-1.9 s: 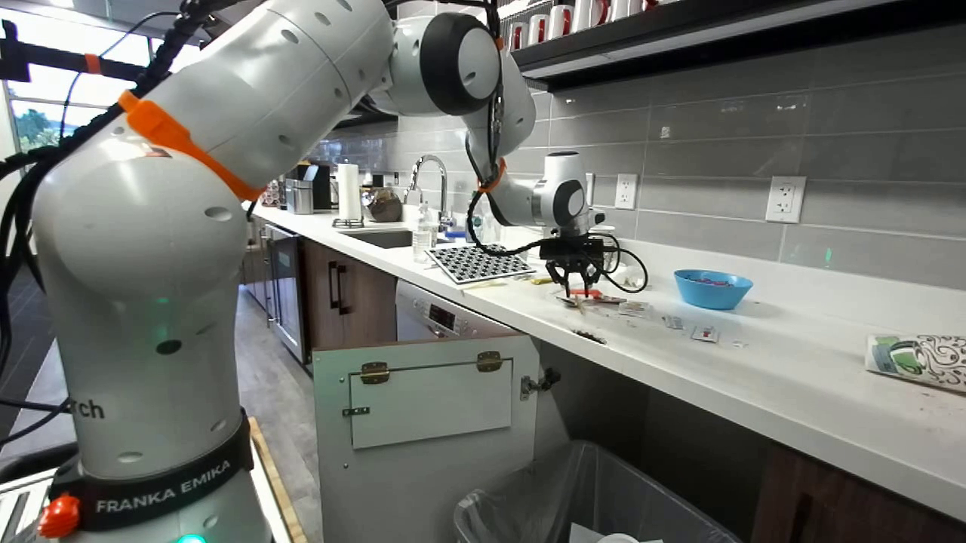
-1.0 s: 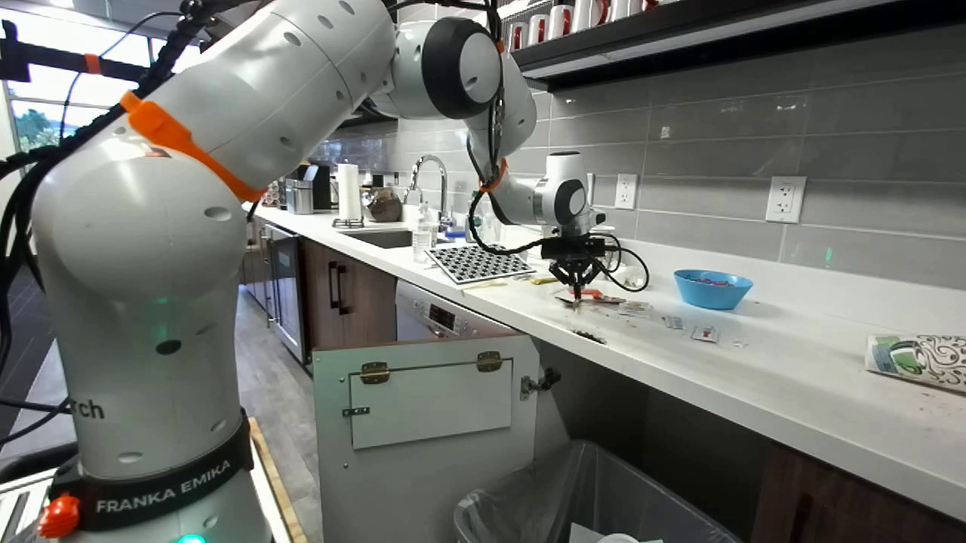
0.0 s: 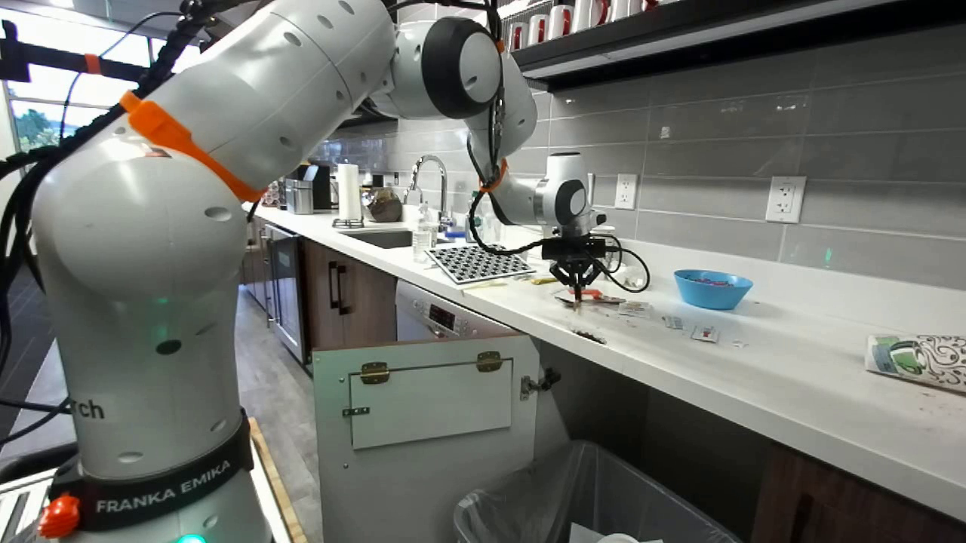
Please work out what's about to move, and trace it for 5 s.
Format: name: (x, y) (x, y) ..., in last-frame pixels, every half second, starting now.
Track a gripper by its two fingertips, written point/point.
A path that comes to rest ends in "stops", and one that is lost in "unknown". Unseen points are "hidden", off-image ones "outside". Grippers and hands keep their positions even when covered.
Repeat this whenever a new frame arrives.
gripper: (579, 297)/(579, 297) (579, 297)/(578, 297) (578, 297)/(577, 297) (585, 297)/(569, 298) (596, 280)/(562, 281) (606, 282)/(574, 278) (600, 297)/(574, 287) (599, 299)/(578, 287) (598, 302)/(588, 296) stops

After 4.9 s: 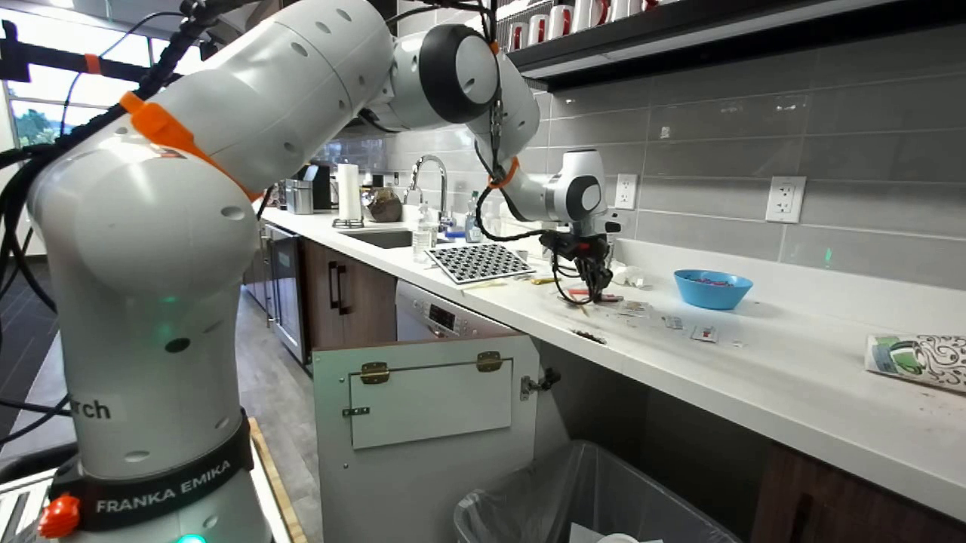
metal spoon: (592, 302) (590, 294) (586, 289) (578, 284) (572, 279) (571, 277) (571, 275) (561, 272) (552, 269) (547, 261) (549, 247)
gripper: (597, 300)/(595, 298) (596, 295)/(594, 293) (592, 291)/(589, 290) (584, 287)/(582, 286) (578, 282)/(576, 280) (576, 280)/(574, 279) (577, 277)/(574, 276) (574, 269)/(572, 268) (557, 271)/(555, 270) (552, 264)/(549, 262) (554, 250)/(552, 247)

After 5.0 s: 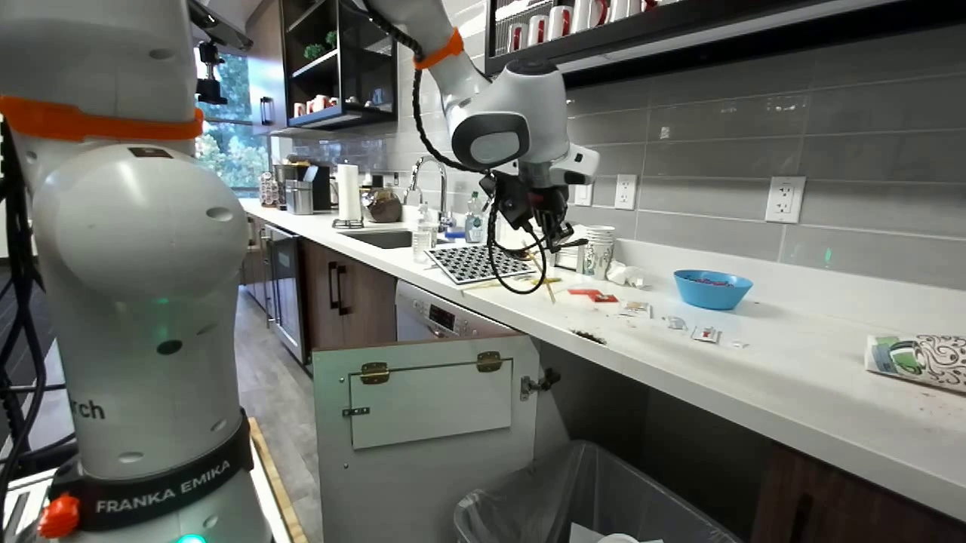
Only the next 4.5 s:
metal spoon: (549, 247) (558, 256) (571, 268) (603, 317) (604, 279) (625, 309) (654, 329) (663, 350) stops
gripper: (554, 250)/(552, 247) (566, 258)/(563, 255) (581, 273)/(578, 270) (613, 323)/(611, 321) (613, 283)/(611, 281) (630, 309)/(628, 307) (658, 332)/(658, 329) (670, 355)/(670, 352) (676, 349)/(677, 336) (661, 321)/(660, 304)

